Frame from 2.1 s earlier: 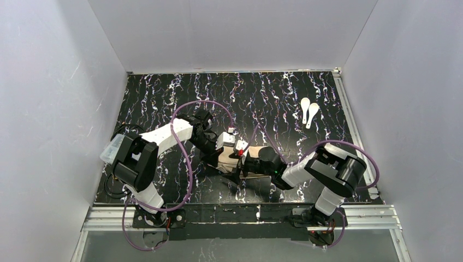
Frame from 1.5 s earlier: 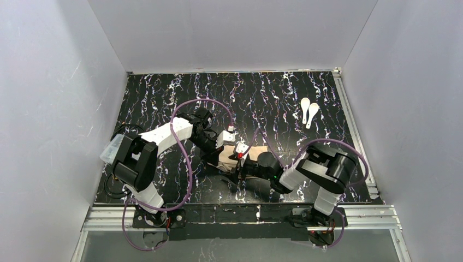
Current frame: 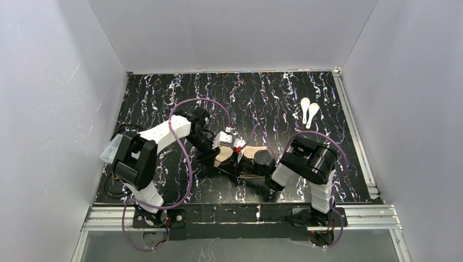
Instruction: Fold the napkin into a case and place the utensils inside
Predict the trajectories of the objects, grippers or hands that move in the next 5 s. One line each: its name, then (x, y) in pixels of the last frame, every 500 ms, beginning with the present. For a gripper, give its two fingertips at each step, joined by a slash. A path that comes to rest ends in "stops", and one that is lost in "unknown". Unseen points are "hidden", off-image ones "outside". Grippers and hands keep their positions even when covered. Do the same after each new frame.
robot's left gripper: (215, 162)/(214, 167) (216, 162)/(215, 166) (215, 160)/(215, 163) (216, 159)/(215, 167) (215, 159)/(216, 160) (213, 155)/(213, 159) (209, 143)/(211, 148) (211, 147)/(212, 151) (214, 149)/(215, 153) (213, 150)/(213, 150) (215, 148)/(215, 149)

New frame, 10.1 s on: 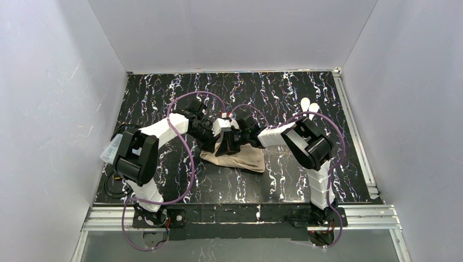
robot's right gripper: (217, 155)/(217, 155) (216, 154)/(216, 155) (216, 152)/(216, 152) (216, 149)/(219, 150) (235, 130)/(247, 128) (256, 125)/(271, 115) (245, 170)/(249, 149) (243, 179)/(246, 160) (243, 167)/(244, 162) (242, 157)/(242, 156) (241, 150)/(241, 150)

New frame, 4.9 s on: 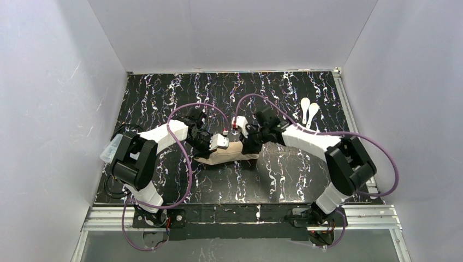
robot's left gripper: (208, 157)/(208, 157) (209, 157)/(208, 158) (209, 158)/(208, 159) (210, 155)/(209, 155) (209, 152)/(209, 154) (223, 155)/(223, 156) (225, 150)/(225, 151) (220, 151)/(220, 151) stops
robot's right gripper: (242, 152)/(242, 152) (237, 149)/(237, 149) (240, 146)/(240, 146) (242, 145)/(242, 145) (241, 145)/(241, 145) (240, 146)/(240, 146) (239, 148)/(239, 148) (236, 149)/(237, 149) (238, 142)/(244, 139) (250, 130)/(263, 125) (254, 143)/(267, 137)

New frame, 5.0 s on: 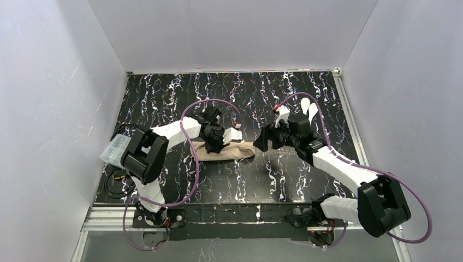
robot's left gripper: (219, 151)/(219, 152) (219, 151)/(219, 152) (219, 151)/(219, 152) (219, 151)/(219, 152) (218, 148)/(218, 149) (226, 143)/(227, 148) (228, 142)/(230, 151) (228, 144)/(228, 147) stops
robot's right gripper: (254, 143)/(267, 138) (246, 150)/(255, 145) (247, 148)/(247, 148) (246, 142)/(246, 142) (249, 143)/(249, 143) (249, 143)/(249, 143) (249, 145)/(249, 145) (247, 144)/(247, 144) (250, 128)/(260, 128) (243, 144)/(243, 144) (238, 148)/(238, 148)

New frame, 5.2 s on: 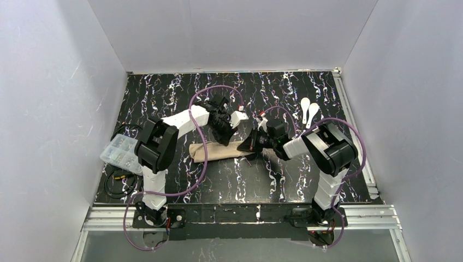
robot's left gripper: (227, 142)/(227, 144) (208, 131)/(210, 134) (212, 149)/(212, 151) (210, 154)/(211, 155) (210, 153)/(210, 154) (208, 151)/(209, 153) (201, 144)/(202, 146) (197, 143)/(198, 144) stops
robot's right gripper: (238, 147)/(238, 147) (236, 147)/(236, 147) (235, 148)/(235, 148) (234, 147)/(234, 147) (225, 145)/(225, 145) (216, 151)/(216, 151) (213, 149)/(213, 149) (209, 147)/(209, 147) (206, 149)/(206, 149) stops

